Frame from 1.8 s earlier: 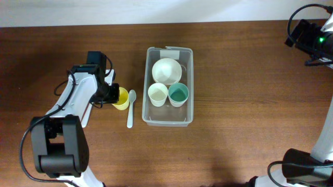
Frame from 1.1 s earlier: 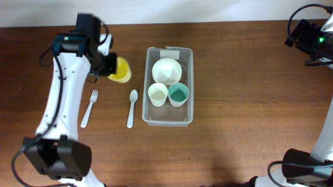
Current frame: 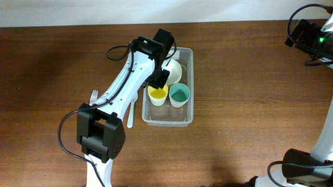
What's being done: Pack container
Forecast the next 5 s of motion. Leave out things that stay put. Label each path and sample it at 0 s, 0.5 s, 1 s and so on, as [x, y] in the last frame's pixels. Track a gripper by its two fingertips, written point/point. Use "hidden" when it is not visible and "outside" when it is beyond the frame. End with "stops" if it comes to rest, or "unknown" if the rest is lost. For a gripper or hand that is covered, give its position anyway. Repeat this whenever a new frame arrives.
white plastic fork: [89, 109] [89, 109] [89, 109] [89, 105] [88, 101] [88, 96] [138, 90] [155, 100] [164, 114] [167, 119] [167, 119]
robot's left gripper: [150, 83]/[155, 85] [83, 82]/[97, 82] [73, 98]/[94, 99] [77, 99]/[94, 103] [86, 103]/[91, 104] [90, 91]/[92, 91] [146, 78]/[148, 79] [173, 101]/[173, 103] [174, 107]/[172, 117] [141, 76]/[154, 102] [99, 77]/[125, 84]

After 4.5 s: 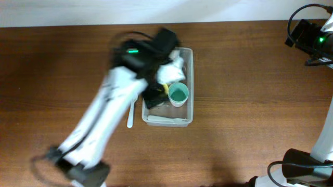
white plastic spoon: [132, 108] [132, 108] [132, 108] [130, 108] [127, 108] [134, 97] [140, 88] hidden [168, 114] stops
robot's left gripper: [141, 76]/[154, 102] [99, 77]/[125, 84] [117, 95]/[135, 98] [124, 104]/[134, 106] [128, 104]/[129, 105] [117, 78]/[119, 79] [166, 94]/[167, 96] [169, 98]/[168, 112] [141, 54]/[156, 80] [36, 57]/[74, 56] [38, 60]/[76, 59]
robot's right gripper: [290, 35]/[317, 50] [290, 35]/[317, 50] [290, 35]/[317, 50] [290, 35]/[317, 50] [290, 35]/[317, 50] [290, 35]/[317, 50] [290, 35]/[317, 50] [290, 35]/[317, 50] [290, 35]/[317, 50] [290, 35]/[317, 50] [279, 35]/[308, 48]

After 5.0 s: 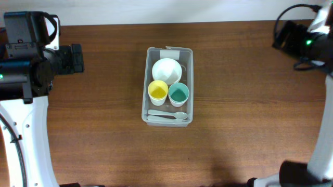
robot's left gripper: [38, 60]/[76, 59] [38, 61]/[76, 59] [38, 61]/[76, 59] [38, 61]/[76, 59] [38, 61]/[76, 59] [38, 59]/[76, 58] [65, 59]/[99, 62] [81, 110]/[111, 113] [89, 120]/[117, 123] stops
robot's right gripper: [276, 35]/[306, 47] [260, 72]/[296, 73] [241, 128]/[270, 128] [236, 132]/[264, 133] stops

